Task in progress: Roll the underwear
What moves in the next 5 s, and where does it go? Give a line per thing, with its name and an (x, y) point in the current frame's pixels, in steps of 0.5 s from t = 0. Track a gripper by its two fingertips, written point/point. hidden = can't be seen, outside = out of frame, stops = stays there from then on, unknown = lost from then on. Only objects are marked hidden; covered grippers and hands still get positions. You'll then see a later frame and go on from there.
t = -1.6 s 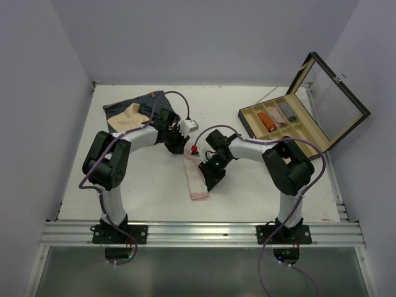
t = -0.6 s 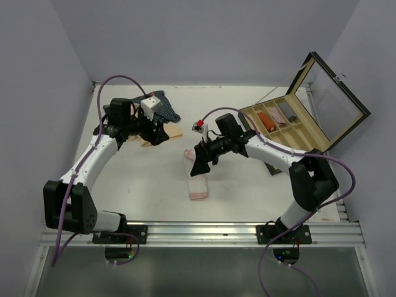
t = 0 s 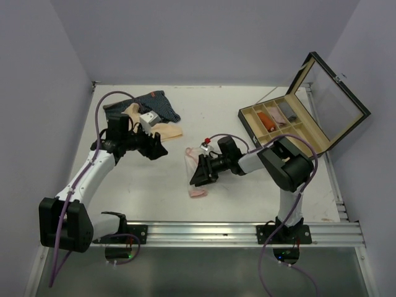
pale pink underwear: (196, 173) (196, 173) (196, 173) (195, 172) (195, 172) (194, 171) (193, 169) (193, 167) (191, 167) (187, 168) (185, 168)
robot's left gripper: (159, 145)/(167, 152) (162, 155)/(166, 162) (166, 161)/(168, 168) (176, 182)/(176, 188) (190, 190)/(189, 197) (194, 189)/(193, 194) (195, 192)/(195, 192) (193, 185)/(193, 185) (192, 184)/(192, 184) (189, 187)/(189, 187) (185, 186)/(185, 186)
robot's right gripper: (190, 183)/(195, 185) (183, 163)/(186, 164) (183, 171)/(187, 173) (190, 174)/(193, 174) (194, 183)/(196, 184) (194, 183)/(196, 184) (207, 140)/(214, 140) (223, 168)/(228, 157) (205, 191)/(202, 175) (194, 192)/(191, 178) (188, 190)/(187, 185)

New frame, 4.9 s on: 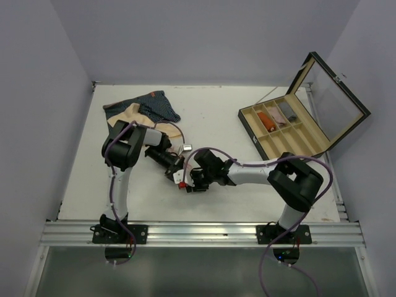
pale pink underwear: (185, 168) (183, 169) (181, 169) (179, 169) (179, 169) (180, 169) (180, 169) (178, 169) stops
robot's left gripper: (185, 186)/(185, 186) (177, 170)/(177, 171) (150, 152)/(153, 158) (172, 181)/(172, 190) (177, 181)/(176, 188) (179, 187)/(179, 188) (180, 185)/(180, 185) (178, 185)/(178, 186) (177, 188)/(177, 189) (176, 189)/(176, 189) (148, 132)/(151, 139)
robot's right gripper: (189, 191)/(188, 185) (185, 192)/(185, 191) (182, 187)/(182, 186) (180, 185)/(180, 185) (180, 185)/(180, 185) (182, 177)/(186, 177) (212, 145)/(218, 138) (198, 189)/(196, 176) (186, 191)/(183, 182) (181, 188)/(181, 188) (184, 187)/(183, 186)

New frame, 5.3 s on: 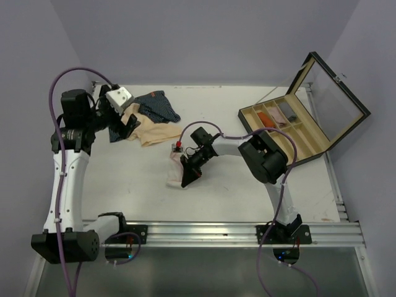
robot's left gripper: (124, 104)/(140, 122) (169, 170)/(170, 184) (176, 180)/(175, 189) (179, 184)/(179, 184) (181, 183)/(181, 183) (183, 181)/(183, 182) (180, 187)/(180, 187) (179, 188)/(180, 188) (174, 160)/(175, 163) (146, 142)/(150, 152) (174, 176)/(174, 188)
robot's right gripper: (182, 186)/(182, 186) (182, 185)/(182, 185) (182, 185)/(182, 185) (185, 182)/(185, 181) (215, 141)/(217, 137) (216, 151)/(217, 139) (185, 186)/(183, 174) (183, 189)/(181, 185) (184, 190)/(184, 190) (184, 186)/(184, 186) (183, 185)/(183, 185)

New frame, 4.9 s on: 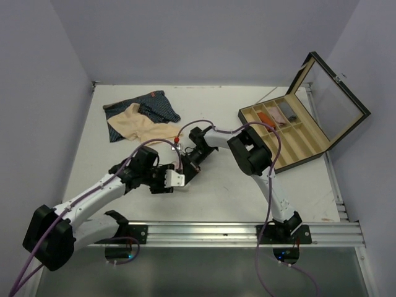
pale pink underwear: (179, 177) (182, 175) (186, 173) (189, 175) (185, 179) (183, 180) (184, 180) (184, 180) (185, 180) (187, 179) (189, 178)
robot's left gripper: (170, 176)/(170, 189) (179, 182)/(178, 188) (185, 185)/(185, 185) (188, 180)/(188, 180) (184, 187)/(184, 187) (183, 188)/(184, 188) (167, 153)/(169, 156) (162, 159)/(164, 173) (182, 175)/(180, 190) (186, 180)/(185, 183) (187, 182)/(186, 184)
robot's right gripper: (183, 185)/(183, 185) (184, 185)/(184, 185) (196, 163)/(199, 161) (206, 170)/(207, 162) (191, 187)/(190, 175) (189, 191)/(187, 183) (187, 187)/(187, 185) (187, 183)/(187, 182) (188, 183)/(188, 183) (191, 182)/(191, 181) (218, 143)/(222, 135)

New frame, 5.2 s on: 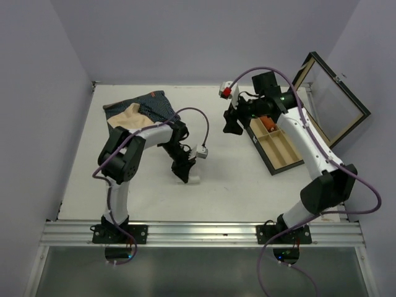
pale pink underwear: (189, 178) (183, 185) (180, 187) (179, 186) (177, 184) (177, 184) (178, 183) (180, 183) (188, 181) (189, 183) (187, 186)
robot's left gripper: (188, 180)/(187, 182) (181, 190)/(181, 191) (180, 191)/(180, 191) (180, 191)/(180, 191) (161, 160)/(162, 166) (157, 172)/(157, 186) (173, 173)/(171, 187) (178, 181)/(177, 185) (186, 180)/(186, 183) (188, 183)/(187, 185) (186, 189)/(186, 190)
robot's right gripper: (224, 131)/(228, 119) (205, 168)/(206, 151) (191, 193)/(187, 177) (187, 191)/(187, 188) (187, 188)/(187, 186) (185, 188)/(185, 186) (184, 188)/(184, 187) (187, 187)/(187, 183) (216, 150)/(217, 145) (197, 182)/(196, 172) (191, 191)/(189, 176)

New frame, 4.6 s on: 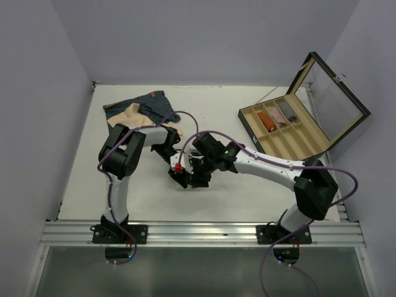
pale pink underwear: (188, 184) (187, 188) (186, 191) (189, 193) (234, 133) (300, 123) (307, 124) (304, 131) (305, 136) stops
robot's left gripper: (187, 185)/(187, 187) (186, 190)/(186, 191) (185, 191)/(185, 191) (178, 168)/(179, 172) (148, 92)/(160, 110) (147, 93)/(163, 104) (150, 97)/(165, 108) (150, 101)/(165, 112) stops
robot's right gripper: (192, 186)/(191, 175) (192, 193)/(189, 178) (189, 194)/(188, 187) (195, 194)/(194, 190) (231, 138)/(233, 135) (303, 131)/(307, 129) (309, 128)/(313, 126) (304, 138)/(307, 137) stops

